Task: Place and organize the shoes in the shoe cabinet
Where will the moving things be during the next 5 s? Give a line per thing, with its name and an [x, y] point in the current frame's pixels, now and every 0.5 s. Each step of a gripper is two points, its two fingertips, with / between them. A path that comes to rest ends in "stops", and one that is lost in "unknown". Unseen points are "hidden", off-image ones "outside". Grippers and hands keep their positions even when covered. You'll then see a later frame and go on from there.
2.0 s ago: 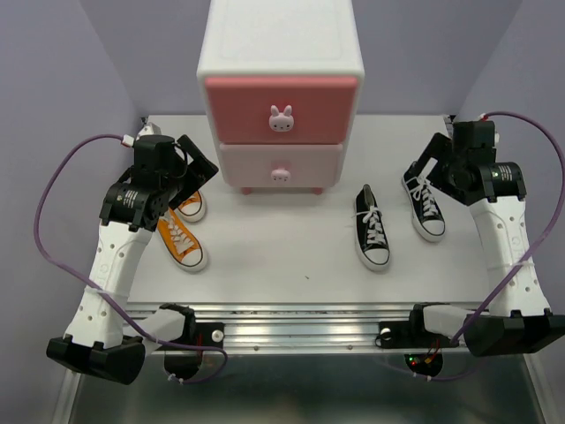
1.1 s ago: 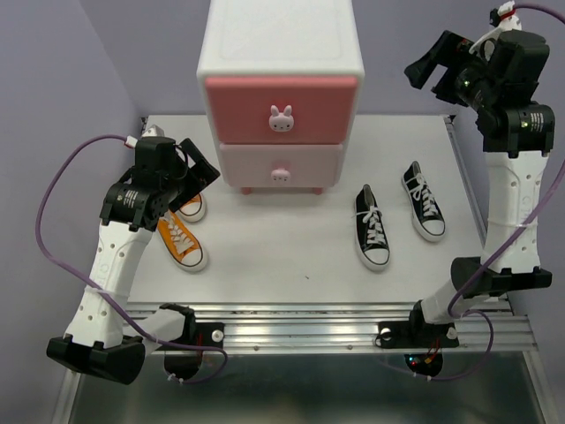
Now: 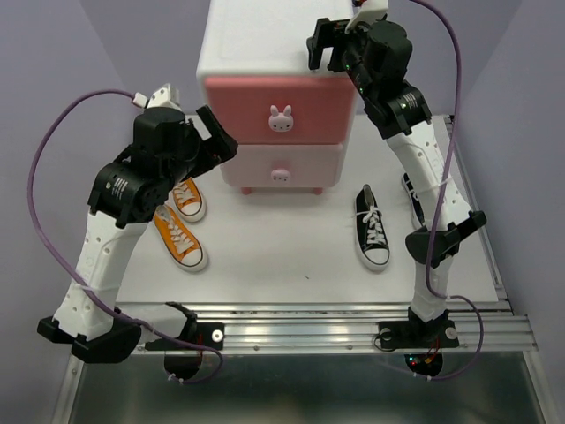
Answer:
dark pink drawer with bunny knob: [281, 110] [281, 110] [281, 110] [281, 110] [278, 115] [274, 122] [271, 133] [267, 146] [262, 154] [259, 159] [260, 160]
robot's left gripper: [203, 158]/[236, 141] [257, 146]/[293, 135] [266, 126]/[302, 115] [262, 117]/[295, 107] [268, 117]/[294, 111] [264, 132]/[290, 126] [261, 172]/[288, 166] [263, 201]/[290, 194] [254, 210]/[281, 203] [240, 221]/[266, 215] [239, 221]/[271, 216]
robot's right gripper: [306, 39]/[343, 32] [300, 46]/[329, 37] [296, 50]/[324, 41] [294, 52]/[321, 42] [292, 54]/[319, 44] [289, 56]/[315, 45] stops

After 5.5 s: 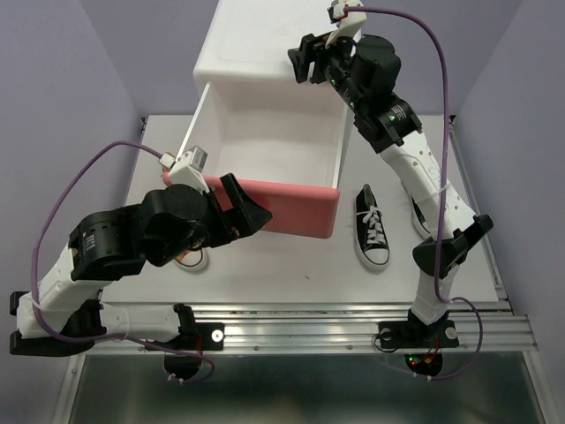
robot's left gripper: [240, 224]/[272, 214] [241, 203]/[272, 194] [247, 155]/[274, 144] [212, 80]/[246, 56] [159, 55]/[184, 24] [154, 90]/[179, 61] [158, 114]/[184, 87] [152, 136]/[177, 108] [145, 153]/[169, 124] [146, 160]/[170, 131] [147, 162]/[172, 134]
robot's right gripper: [287, 54]/[312, 44] [287, 54]/[312, 44] [286, 54]/[311, 44] [282, 50]/[312, 40] [284, 41]/[320, 34] [342, 19]/[380, 24] [397, 47]/[435, 59] [379, 167]/[413, 174] [362, 194]/[393, 198] [356, 215]/[386, 217] [354, 216]/[379, 218]

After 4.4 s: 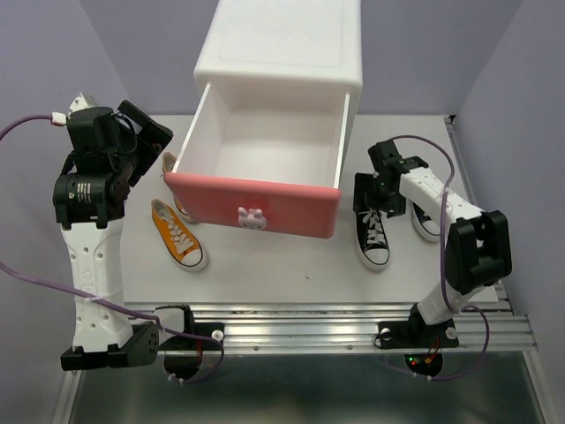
black sneaker: [372, 230] [372, 230] [371, 226] [376, 191] [398, 98] [375, 25] [278, 50] [220, 97] [228, 132] [232, 143] [233, 148]
robot's left gripper: [145, 159]/[169, 129] [147, 162]/[172, 133] [151, 171]/[175, 143] [152, 173]/[176, 145] [157, 172]/[182, 145] [159, 170]/[183, 143] [160, 174]/[184, 147] [162, 179]/[184, 152] [162, 183]/[184, 155] stops
robot's right gripper: [358, 212]/[388, 215] [353, 215]/[380, 218] [369, 218]/[373, 218] [375, 183]/[376, 183] [428, 79]/[429, 79] [416, 3]/[418, 4] [283, 26]/[284, 26] [218, 97]/[219, 97] [234, 128]/[236, 128] [243, 141]/[245, 141] [240, 145]/[241, 145]

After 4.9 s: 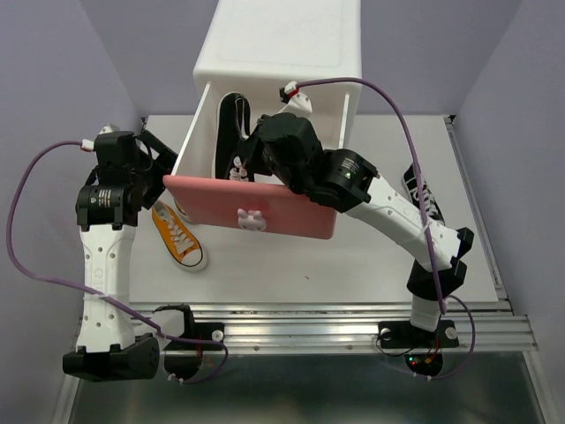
robot's left gripper: [162, 187]/[184, 159] [161, 186]/[183, 159] [158, 188]/[181, 160] [158, 189]/[181, 161] [158, 189]/[181, 161] [158, 189]/[181, 161] [158, 185]/[180, 158] [158, 184]/[179, 156] [155, 188]/[177, 159] [156, 203]/[178, 174] [159, 209]/[181, 181]
robot's right gripper: [240, 145]/[241, 145] [239, 143]/[241, 144] [242, 138]/[244, 139] [242, 137]/[243, 138] [237, 126]/[248, 131] [226, 115]/[258, 126] [246, 73]/[282, 73] [346, 32]/[392, 39] [416, 70]/[450, 84] [417, 142]/[447, 149] [416, 173]/[445, 176]

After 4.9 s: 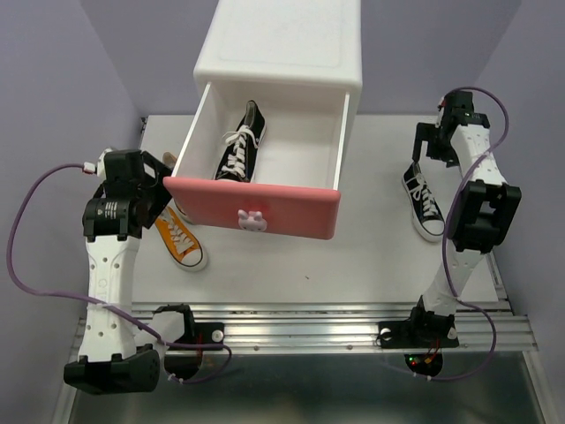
black sneaker: [424, 203] [424, 203] [424, 203] [422, 189] [426, 139] [411, 38] [315, 42] [256, 94] [264, 130] [271, 148] [276, 148]
robot's left gripper: [159, 208]/[180, 179] [161, 213]/[183, 185] [162, 215]/[184, 188] [163, 215]/[184, 188] [164, 214]/[185, 186] [163, 209]/[186, 182] [161, 207]/[185, 181] [164, 210]/[186, 184] [167, 212]/[188, 186] stops
robot's right gripper: [417, 161]/[447, 164] [412, 192]/[440, 194] [416, 187]/[433, 189] [422, 193]/[422, 193] [427, 133]/[428, 134] [456, 6]/[456, 7] [315, 12]/[315, 12] [249, 103]/[250, 103] [266, 137]/[267, 137] [274, 142]/[276, 142] [281, 137]/[284, 138]

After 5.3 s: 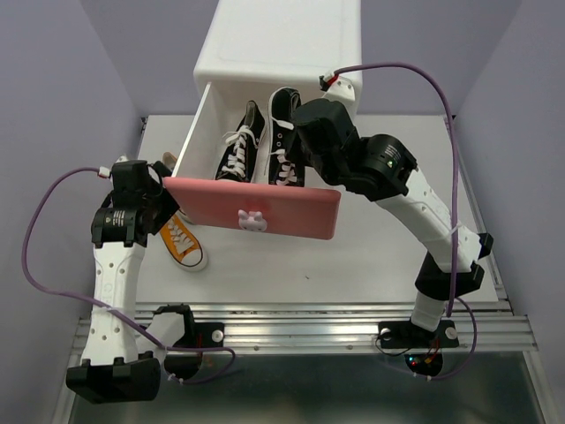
robot's left gripper: [168, 215]/[191, 190] [165, 216]/[189, 192] [164, 220]/[188, 195] [164, 220]/[187, 195] [165, 222]/[188, 196] [165, 224]/[187, 197] [165, 224]/[187, 197] [165, 225]/[186, 198] [165, 225]/[186, 198] [162, 214]/[183, 187] [158, 205]/[179, 177]
robot's right gripper: [288, 136]/[290, 137] [283, 138]/[285, 138] [283, 137]/[285, 137] [287, 135]/[289, 136] [284, 136]/[286, 137] [282, 136]/[285, 137] [276, 136]/[284, 138] [266, 133]/[290, 138] [262, 115]/[298, 121] [246, 98]/[282, 94] [253, 32]/[294, 26]

